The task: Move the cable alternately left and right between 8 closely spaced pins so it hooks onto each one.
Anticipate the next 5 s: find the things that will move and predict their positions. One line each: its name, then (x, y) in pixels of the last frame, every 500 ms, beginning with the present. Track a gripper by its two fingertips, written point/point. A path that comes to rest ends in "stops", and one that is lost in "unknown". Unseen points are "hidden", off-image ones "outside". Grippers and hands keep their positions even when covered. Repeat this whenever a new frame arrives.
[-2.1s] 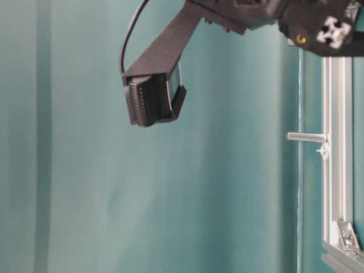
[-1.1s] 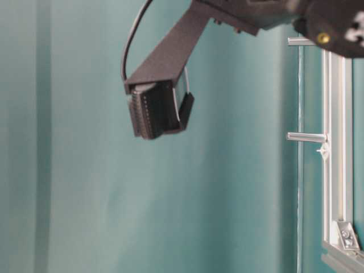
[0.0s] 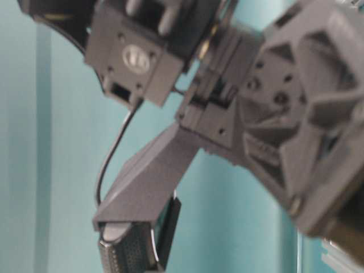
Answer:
robot's right gripper: outside outside outside outside outside outside (362, 224)/(359, 214) outside outside outside outside

